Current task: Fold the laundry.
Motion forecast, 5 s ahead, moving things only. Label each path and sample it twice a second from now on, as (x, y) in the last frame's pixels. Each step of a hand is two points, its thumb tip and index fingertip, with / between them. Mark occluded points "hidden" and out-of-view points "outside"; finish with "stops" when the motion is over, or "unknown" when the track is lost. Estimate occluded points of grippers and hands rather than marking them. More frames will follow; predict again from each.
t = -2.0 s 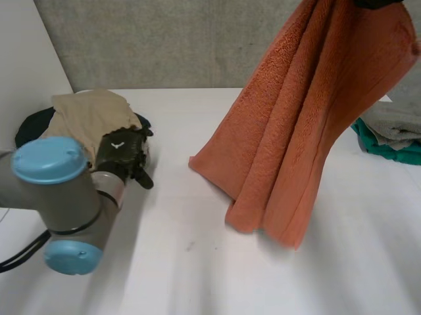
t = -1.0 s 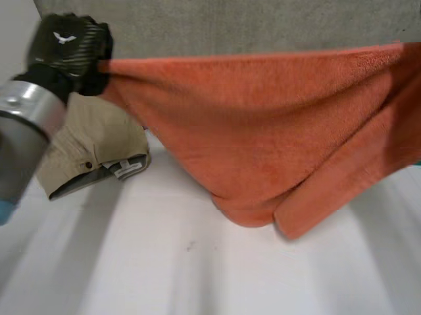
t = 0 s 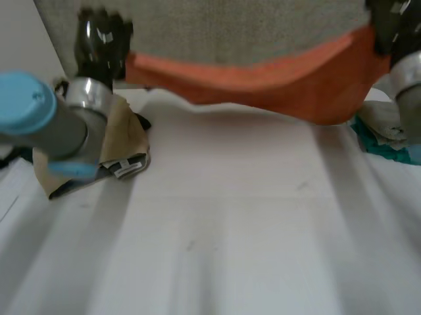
orange towel: (270, 85) (236, 194) (242, 182) (247, 174) (249, 172) (254, 172) (256, 174) (249, 181) (244, 188) (247, 189) (234, 197)
left robot hand: (122, 71)/(129, 49) (113, 244)/(126, 226) (134, 180)/(143, 163) (146, 145)/(156, 119) (147, 149)/(162, 104) (147, 160)/(163, 106) (142, 162)/(155, 108) (149, 156)/(162, 99) (174, 163)/(192, 105) (195, 207)/(208, 158) (143, 167)/(153, 100)
right robot hand: (383, 51)/(375, 28) (375, 227)/(353, 207) (356, 174)/(340, 153) (347, 139)/(331, 105) (364, 168)/(347, 129) (396, 182)/(383, 156) (315, 173)/(306, 154) (240, 173)/(222, 138) (285, 180)/(256, 132) (324, 193)/(309, 172) (238, 172)/(222, 152)

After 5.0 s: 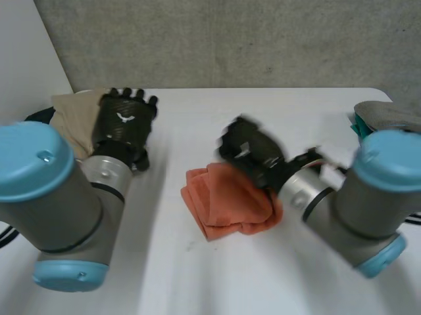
orange towel: (234, 197) (230, 197) (230, 197) (229, 197) (223, 197) (222, 189) (372, 36) (408, 113) stops
khaki shorts: (91, 142) (91, 142) (91, 142) (91, 142) (91, 142) (91, 142) (91, 142) (91, 142) (91, 142) (91, 142) (105, 146)
left robot hand: (143, 167)/(153, 100) (185, 144)/(194, 76) (212, 189)/(223, 129) (209, 187)/(225, 125) (236, 176)/(275, 112) (239, 172)/(285, 102) (231, 131)/(276, 55) (235, 146)/(281, 73) (179, 145)/(214, 82) (123, 144)/(147, 90) (94, 148)/(109, 101)
right robot hand: (238, 172)/(222, 152) (257, 183)/(216, 125) (277, 188)/(252, 136) (278, 195)/(247, 144) (255, 224)/(223, 175) (246, 202)/(225, 175) (397, 45)/(392, 23) outside outside outside (347, 155)/(320, 98)

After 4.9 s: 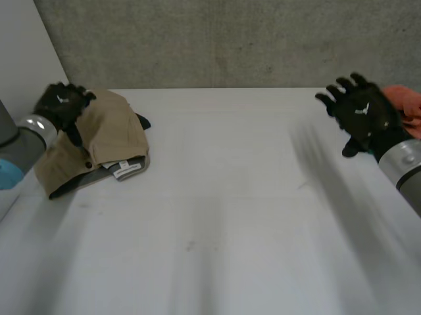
khaki shorts: (91, 142) (161, 161) (230, 180) (230, 180) (232, 177) (244, 173) (249, 172) (249, 170) (256, 148) (267, 106) (245, 93)
left robot hand: (78, 143)/(93, 96) (159, 170)/(173, 119) (239, 196)/(253, 142) (143, 169)/(168, 122) (162, 159)/(179, 135) (162, 143)/(173, 102) (165, 192)/(178, 145) (172, 228)/(188, 190) (166, 164)/(178, 138) (142, 92)/(151, 70) (142, 100)/(150, 77)
right robot hand: (346, 153)/(318, 96) (353, 163)/(327, 106) (360, 173)/(335, 116) (305, 207)/(287, 150) (309, 150)/(299, 128) (320, 127)/(303, 80) (320, 161)/(299, 119) (314, 196)/(294, 171) (337, 141)/(322, 121) (381, 62)/(369, 40) (340, 75)/(329, 53)

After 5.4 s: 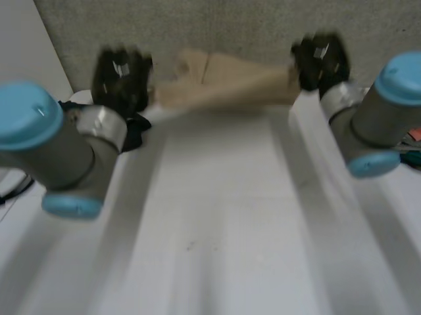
khaki shorts: (227, 82) (224, 165) (221, 209) (220, 226) (219, 226) (218, 226) (218, 225) (216, 222) (216, 222) (216, 222) (214, 215)
left robot hand: (141, 106)/(149, 82) (134, 222)/(150, 196) (162, 195)/(191, 153) (179, 182)/(211, 146) (170, 172)/(193, 149) (165, 170)/(185, 149) (171, 177)/(193, 155) (138, 188)/(157, 164) (140, 181)/(159, 147) (129, 186)/(147, 154) (136, 238)/(151, 188)
right robot hand: (307, 85)/(296, 64) (314, 189)/(296, 171) (329, 226)/(306, 202) (333, 242)/(308, 217) (332, 243)/(307, 217) (332, 244)/(307, 218) (332, 245)/(307, 220) (332, 245)/(305, 220) (332, 246)/(306, 221) (333, 241)/(306, 215) (320, 205)/(303, 182)

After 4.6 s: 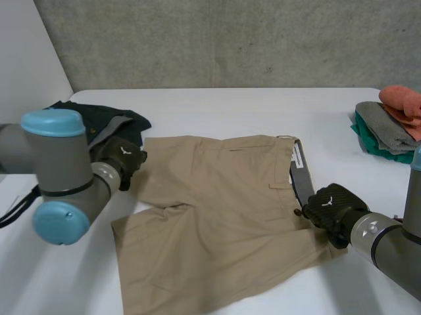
khaki shorts: (216, 222) (214, 213) (214, 213) (229, 236) (232, 174) (230, 175) (230, 175) (266, 180) (238, 186) (222, 190) (222, 191)
left robot hand: (125, 188)/(143, 157) (139, 250)/(153, 196) (149, 307)/(162, 279) (161, 308)/(178, 282) (164, 136)/(175, 115) (164, 148)/(182, 95) (167, 167)/(184, 109) (160, 165)/(178, 104) (162, 138)/(175, 71) (175, 159)/(184, 97) (188, 180)/(204, 123)
right robot hand: (333, 240)/(306, 214) (317, 197)/(302, 175) (313, 199)/(297, 177) (345, 259)/(318, 238) (307, 140)/(294, 117) (314, 169)/(293, 123) (320, 195)/(306, 169) (382, 165)/(367, 144) (294, 158)/(277, 110) (252, 175)/(232, 118) (280, 189)/(256, 138)

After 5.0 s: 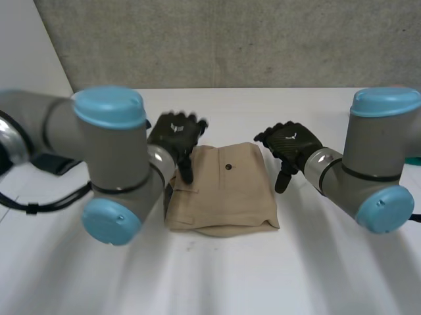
orange towel: (408, 113) (408, 113) (408, 113) (408, 115) (410, 121) (410, 126) hidden (410, 126) (410, 126) hidden (410, 126)
khaki shorts: (222, 191) (217, 185) (263, 127) (349, 57) (380, 84) (405, 106) stops
dark navy shorts: (79, 136) (79, 136) (79, 136) (79, 136) hidden hidden (79, 136) (81, 134) (163, 119) (222, 170) (232, 184)
left robot hand: (188, 180)/(204, 123) (219, 170)/(258, 106) (234, 140)/(285, 63) (234, 110)/(284, 19) (247, 124)/(303, 33) (261, 131)/(324, 35) (99, 108)/(126, 42) (71, 134)/(82, 109) (153, 94)/(168, 70) (213, 131)/(239, 86) (156, 160)/(178, 125)
right robot hand: (280, 189)/(256, 138) (254, 194)/(235, 157) (293, 133)/(278, 106) (375, 36)/(363, 14) outside outside (345, 104)/(323, 35) (328, 173)/(296, 117) (326, 188)/(294, 135) (352, 176)/(333, 118) (279, 218)/(262, 175)

